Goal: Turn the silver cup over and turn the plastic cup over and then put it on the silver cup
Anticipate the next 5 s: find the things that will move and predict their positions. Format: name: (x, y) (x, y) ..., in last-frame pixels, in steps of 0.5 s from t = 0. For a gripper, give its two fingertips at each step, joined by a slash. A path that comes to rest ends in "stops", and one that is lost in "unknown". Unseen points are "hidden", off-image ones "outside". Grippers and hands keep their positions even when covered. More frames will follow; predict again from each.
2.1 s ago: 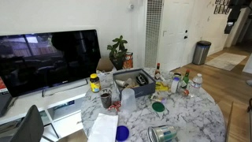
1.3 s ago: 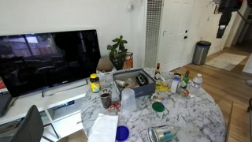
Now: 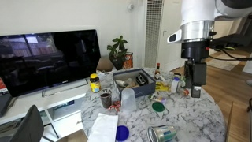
gripper: (188, 88)/(195, 97) (183, 93)/(180, 101) (175, 109)/(165, 114) (175, 117)/(160, 119) (173, 117)/(157, 118) (173, 118)/(155, 116) (174, 119)/(156, 115) (178, 127)/(160, 120) (179, 135)/(161, 127) (173, 137)/(157, 128) (173, 137)/(159, 129)

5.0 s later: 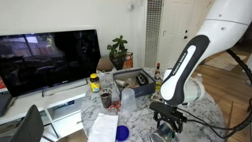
silver cup: (162, 135) (160, 128) (158, 122) (156, 115) (153, 112) (149, 116) (145, 120) (143, 121) (141, 121) (140, 122) (143, 123)
gripper: (173, 137)/(159, 129) (170, 132)/(157, 126) (164, 119)/(152, 115) (161, 108)/(149, 106) (159, 107)/(147, 104) (153, 108)/(142, 110) (148, 109)/(137, 113) (146, 107)/(136, 112) (141, 110)/(132, 116) (138, 111)/(131, 119) (140, 110)/(132, 121)

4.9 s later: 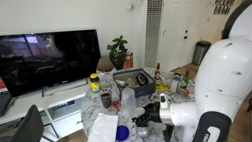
gripper: (140, 110)/(132, 121) (141, 106)/(134, 117) (142, 97)/(137, 109) (140, 98)/(135, 110) (133, 91)/(128, 101) (132, 84)/(128, 92) (130, 89)/(126, 97) (131, 88)/(127, 96) (133, 88)/(128, 96) (132, 89)/(127, 97) (130, 89)/(124, 96)

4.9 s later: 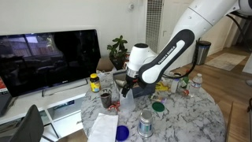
translucent plastic cup: (127, 100) (126, 99) (126, 99) (129, 97) (131, 94) (136, 95) (142, 98) (149, 100) (152, 105) (150, 109) (148, 114)
gripper: (130, 89)/(125, 96) (129, 88)/(123, 95) (129, 88)/(123, 95) (129, 84)/(123, 90) (135, 81)/(130, 88) (138, 86)/(136, 96) (146, 80)/(146, 91) (154, 84)/(155, 95) (154, 90)/(157, 101) (152, 93)/(154, 105) (149, 98)/(151, 110)

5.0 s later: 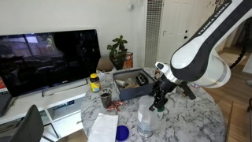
silver cup: (145, 124) (145, 124) (147, 126) (150, 127) (152, 126) stops
translucent plastic cup: (148, 114) (148, 115) (149, 120) (151, 124) stops
gripper: (149, 98)/(151, 110) (150, 99)/(151, 112) (154, 106)/(155, 117) (158, 108)/(158, 118) (158, 109)/(157, 119) (157, 110)/(156, 120) (162, 116)/(162, 128) (166, 112)/(168, 124) (165, 94)/(169, 106) (169, 85)/(173, 95) (174, 73)/(179, 83)

